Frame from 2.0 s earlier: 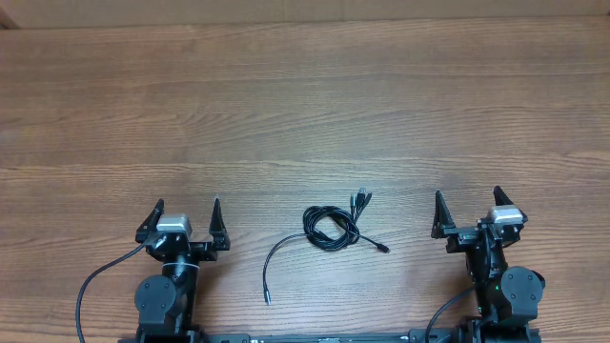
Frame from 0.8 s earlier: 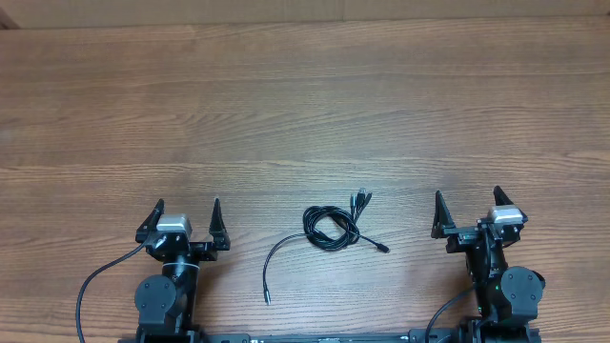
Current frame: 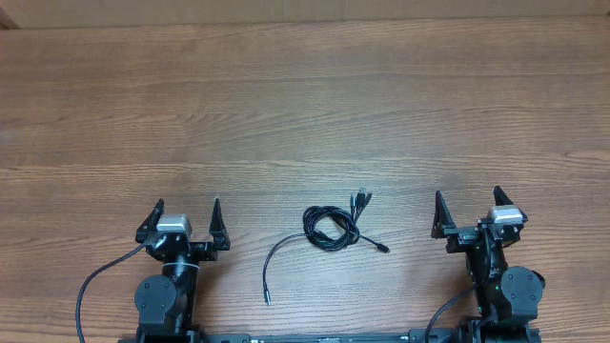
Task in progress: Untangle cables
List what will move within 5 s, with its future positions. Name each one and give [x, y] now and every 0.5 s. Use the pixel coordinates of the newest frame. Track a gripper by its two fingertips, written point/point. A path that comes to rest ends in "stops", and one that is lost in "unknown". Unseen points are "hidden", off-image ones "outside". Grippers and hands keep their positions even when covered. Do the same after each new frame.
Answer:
robot's left gripper: [165, 201]/[216, 200] [165, 201]/[216, 200] [169, 200]/[219, 201] [163, 193]/[216, 195] [183, 162]/[234, 175] [256, 148]/[293, 182] [323, 182]/[341, 225] [326, 189]/[340, 227] [327, 195]/[337, 223] stops

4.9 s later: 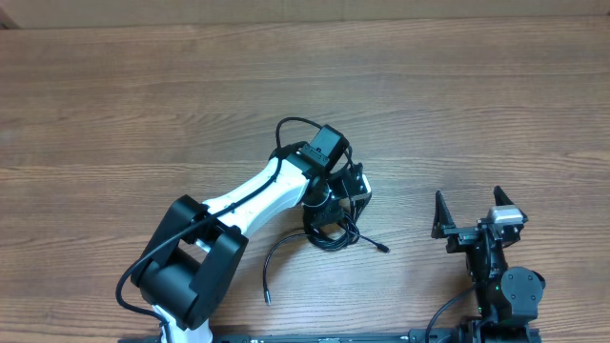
black coiled cable bundle: [331, 230] [331, 230] [331, 230] [337, 224] [364, 190] [387, 164] [409, 184] [407, 166] [387, 147] [419, 149] [424, 145]
robot's left gripper: [327, 197]/[335, 220] [327, 197]/[335, 220] [327, 198]/[334, 220] [331, 208]/[331, 209] [349, 174]/[349, 174] [368, 150]/[368, 150] [396, 170]/[396, 170] [390, 157]/[390, 157] [360, 140]/[361, 141] [388, 146]/[389, 146] [392, 143]/[392, 143]
robot's right gripper: [440, 193]/[493, 188] [440, 193]/[492, 188] [440, 193]/[492, 188] [440, 193]/[493, 188] [440, 193]/[492, 188] [440, 193]/[492, 188] [440, 193]/[492, 188] [430, 196]/[478, 189] [449, 205]/[497, 201] [430, 196]/[469, 196] [427, 197]/[458, 194]

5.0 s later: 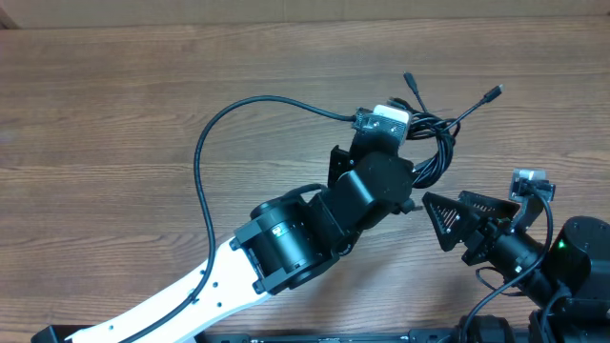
black coiled cable bundle: [424, 145] [427, 150] [429, 155] [427, 152] [419, 135] [420, 136] [428, 148] [426, 149] [410, 139] [404, 138] [414, 145]
robot's left gripper: [392, 143]/[392, 143] [400, 151]/[401, 151] [405, 155]/[405, 155] [398, 153]/[398, 153] [390, 133]/[390, 133] [382, 133]/[382, 133] [399, 148]/[399, 148] [392, 144]/[393, 144] [383, 139]/[384, 139] [375, 139]/[375, 139] [386, 145]/[386, 145]
robot's right gripper: [427, 197]/[458, 194] [430, 193]/[448, 188] [441, 188]/[441, 188] [435, 195]/[435, 195] [428, 208]/[428, 208] [413, 210]/[447, 193] [429, 196]/[441, 190] [434, 203]/[434, 203] [428, 216]/[431, 216] [414, 215]/[445, 208] [425, 192]/[444, 189]

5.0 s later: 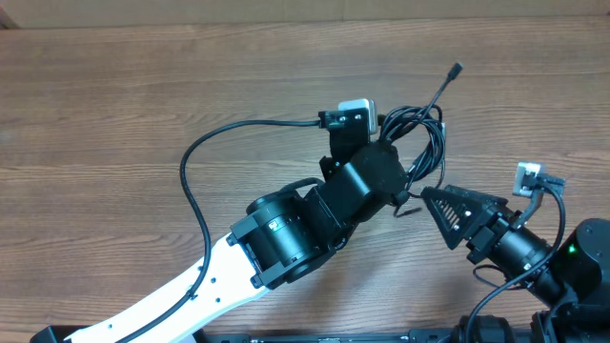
black coiled cable bundle: [414, 145] [427, 154] [430, 155] [432, 155] [431, 154] [429, 149] [425, 143] [426, 148] [428, 160] [438, 160] [446, 161]
robot's left gripper: [386, 145]/[386, 145] [402, 154]/[402, 154] [406, 158]/[406, 158] [410, 160]/[410, 160] [410, 159]/[410, 159] [391, 132]/[392, 132] [391, 134]/[391, 134] [411, 151]/[411, 151] [401, 157]/[402, 157] [410, 156]/[411, 156] [419, 158]/[419, 158]
robot's right gripper: [425, 192]/[444, 189] [424, 192]/[440, 186] [428, 190]/[440, 185] [436, 186]/[439, 185] [438, 186]/[438, 186] [432, 204]/[432, 204] [424, 193]/[444, 184] [429, 185]/[447, 175] [437, 177]/[456, 172] stops

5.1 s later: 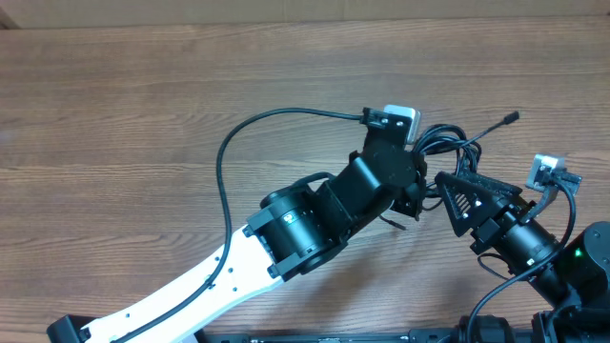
black coiled cable bundle: [447, 161] [456, 165] [450, 155] [444, 146] [446, 132] [442, 123] [431, 137] [418, 156] [407, 171] [404, 173] [404, 176]
robot's left gripper: [421, 159]/[421, 159] [431, 162]/[431, 162] [433, 163]/[433, 163] [414, 143]/[414, 143] [421, 131]/[421, 131] [414, 121]/[415, 121] [402, 135]/[402, 135] [382, 140]/[382, 140] [393, 155]/[393, 155] [388, 157]/[388, 157] [391, 162]/[391, 162]
robot's right gripper: [439, 176]/[456, 173] [438, 178]/[452, 175] [447, 179]/[447, 179] [437, 196]/[437, 196] [434, 204]/[434, 204] [419, 205]/[445, 210] [436, 191]/[466, 206] [449, 177]/[482, 193] [434, 187]/[474, 187] [438, 186]/[480, 187] [439, 186]/[480, 187]

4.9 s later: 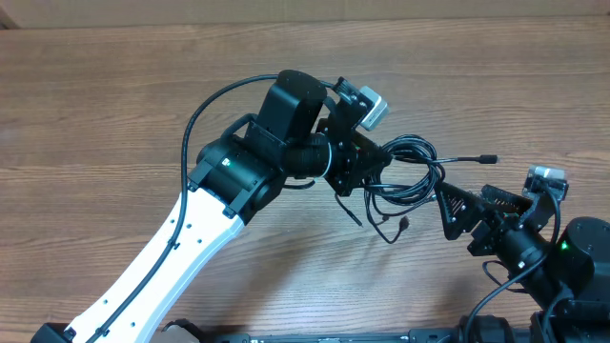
black coiled cable bundle: [404, 175] [404, 177] [402, 180] [396, 183] [391, 186] [391, 190] [392, 192] [396, 190] [399, 189] [398, 184] [391, 174]
robot's left gripper: [390, 160]/[390, 161] [392, 164]/[392, 164] [394, 167]/[394, 167] [369, 152]/[369, 152] [378, 165]/[378, 165] [384, 171]/[384, 172] [384, 171]/[385, 171] [385, 172]/[385, 172] [386, 173]/[386, 174] [387, 176]/[387, 176] [374, 157]/[374, 157]
robot's right gripper: [439, 186]/[480, 187] [441, 185]/[484, 187] [434, 190]/[464, 184] [418, 204]/[435, 185] [415, 210]/[427, 192] [416, 210]/[420, 202] [418, 207]/[418, 207] [449, 175]/[449, 175] [459, 177]/[459, 177] [460, 175]/[504, 188] [444, 185]/[484, 194]

